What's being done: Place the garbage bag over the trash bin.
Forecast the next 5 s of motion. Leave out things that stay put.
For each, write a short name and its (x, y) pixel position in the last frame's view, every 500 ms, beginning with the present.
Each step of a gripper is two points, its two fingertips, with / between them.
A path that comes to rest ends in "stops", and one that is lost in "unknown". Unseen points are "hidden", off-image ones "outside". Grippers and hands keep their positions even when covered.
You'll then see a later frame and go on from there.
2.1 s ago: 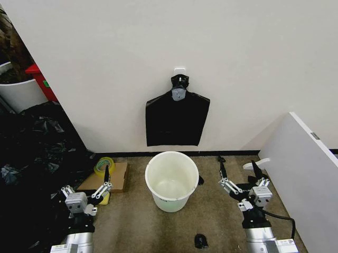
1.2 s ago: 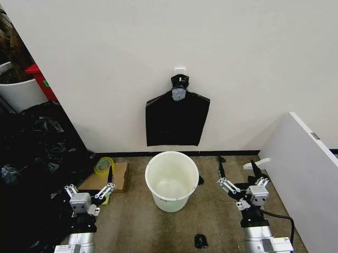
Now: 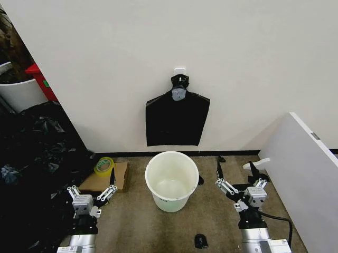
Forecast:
robot's left gripper: (83, 170)/(112, 170) (84, 170)/(112, 170) (75, 169)/(106, 170) (79, 173)/(109, 174) (79, 172)/(109, 173) (77, 172)/(107, 171) (77, 175)/(106, 174) (78, 174)/(107, 173) (78, 173)/(107, 172) (80, 172)/(108, 171) (83, 172)/(111, 171)
robot's right gripper: (248, 162)/(220, 162) (247, 160)/(219, 161) (254, 157)/(225, 158) (256, 156)/(227, 157) (256, 155)/(227, 155) (234, 155)/(209, 155) (199, 132)/(185, 129) (191, 104)/(177, 101) (182, 97)/(172, 93) (179, 94)/(175, 93) (179, 105)/(179, 105)

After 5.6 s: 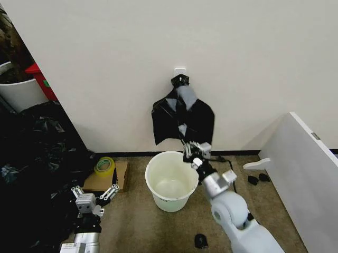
black garbage bag: (183, 115) (180, 123) (177, 130) (176, 135) (177, 134) (177, 133) stops
robot's left gripper: (87, 171)/(115, 170) (88, 170)/(116, 169) (90, 170)/(117, 169) (90, 170)/(117, 170) (91, 170)/(118, 169) (116, 139)/(142, 149) (130, 130)/(151, 145) (143, 132)/(161, 144) (161, 135)/(177, 147) (166, 138)/(174, 143) (167, 138)/(167, 138)
robot's right gripper: (180, 135)/(180, 135) (175, 169)/(175, 169) (174, 183)/(174, 183) (170, 195)/(169, 195) (171, 189)/(171, 189) (173, 172)/(173, 172) (166, 168)/(166, 168) (171, 164)/(171, 164) (174, 163)/(174, 163) (177, 160)/(177, 160) (178, 159)/(178, 159)

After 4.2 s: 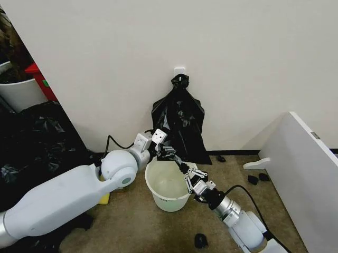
black garbage bag: (180, 131) (180, 131) (175, 130) (168, 130) (167, 131) (167, 132) (166, 131) (165, 131) (165, 131) (165, 129) (167, 132)
robot's left gripper: (163, 136)/(177, 145) (167, 138)/(172, 141) (165, 131)/(165, 132) (153, 120)/(153, 120) (151, 126)/(151, 126) (152, 127)/(153, 127) (151, 128)/(151, 128) (150, 129)/(150, 129) (150, 129)/(151, 129) (147, 128)/(147, 128) (141, 128)/(141, 128)
robot's right gripper: (176, 162)/(176, 162) (177, 160)/(177, 160) (182, 156)/(182, 156) (192, 149)/(185, 153) (204, 139)/(185, 146) (177, 137)/(162, 137) (178, 129)/(161, 129) (171, 134)/(159, 138) (178, 136)/(172, 138) (178, 133)/(178, 133) (182, 121)/(182, 121)

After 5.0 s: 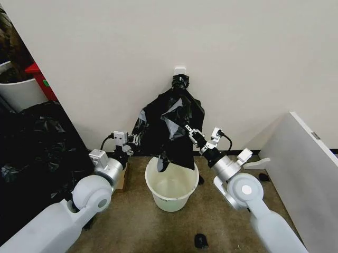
black garbage bag: (167, 132) (164, 132) (165, 133) (166, 134) (167, 135) (168, 136) (170, 149) (171, 162) (176, 166) (175, 173) (172, 178)
robot's left gripper: (141, 128)/(141, 128) (143, 130)/(143, 130) (144, 133)/(144, 133) (144, 136)/(144, 136) (145, 135)/(146, 135) (146, 134)/(146, 134) (149, 140)/(149, 140) (151, 155)/(151, 155) (160, 164)/(161, 164) (153, 173)/(153, 173) (143, 177)/(143, 177)
robot's right gripper: (182, 121)/(182, 121) (190, 134)/(185, 134) (194, 127)/(174, 138) (175, 129)/(160, 142) (181, 133)/(174, 138) (181, 138)/(181, 138) (188, 129)/(188, 129) (192, 144)/(192, 144) (196, 159)/(195, 159) (198, 177)/(198, 177) (201, 191)/(201, 191)

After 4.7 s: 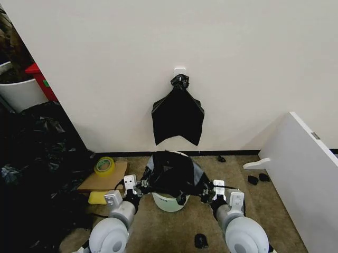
black garbage bag: (173, 176) (171, 179) (170, 183) (169, 186) (169, 188) (171, 188) (173, 186) (176, 183) (180, 185) (178, 186) (175, 186)
robot's left gripper: (148, 175)/(149, 175) (141, 181)/(141, 181) (140, 187)/(140, 187) (132, 185)/(137, 185) (126, 188)/(142, 188) (124, 192)/(145, 193) (118, 188)/(138, 188) (116, 189)/(136, 188) (115, 190)/(135, 188) (117, 188)/(138, 187) (117, 187)/(137, 186)
robot's right gripper: (202, 185)/(202, 185) (199, 195)/(199, 195) (197, 199)/(197, 199) (200, 199)/(195, 199) (206, 196)/(189, 198) (202, 193)/(182, 201) (219, 192)/(198, 199) (242, 194)/(220, 195) (249, 197)/(226, 198) (219, 189)/(198, 199) (205, 186)/(191, 211)

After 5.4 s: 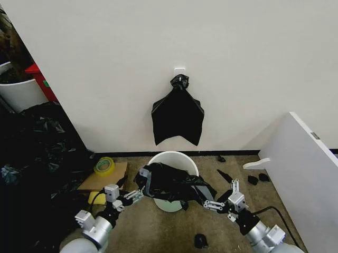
black garbage bag: (174, 185) (175, 186) (175, 186) (175, 186) (175, 186) (173, 187) (172, 189) (173, 190) (178, 189) (174, 187) (163, 182)
white trash bin: (172, 181) (172, 181) (172, 181) (172, 181) (172, 181) (171, 181) (170, 181) (172, 181) (182, 181) (185, 181) (178, 179)
robot's left gripper: (127, 177)/(145, 180) (120, 177)/(138, 188) (107, 170)/(127, 182) (96, 178)/(120, 184) (88, 195)/(112, 195) (93, 201)/(118, 201) (95, 201)/(120, 201) (96, 202)/(120, 202) (97, 198)/(120, 197) (98, 191)/(122, 190) (96, 192)/(120, 191)
robot's right gripper: (216, 172)/(197, 187) (217, 168)/(197, 180) (217, 160)/(198, 170) (210, 154)/(196, 164) (188, 148)/(178, 159) (181, 148)/(175, 156) (177, 155)/(175, 157) (176, 157)/(176, 157) (195, 157)/(194, 157) (203, 163)/(202, 163) (195, 166)/(194, 166)

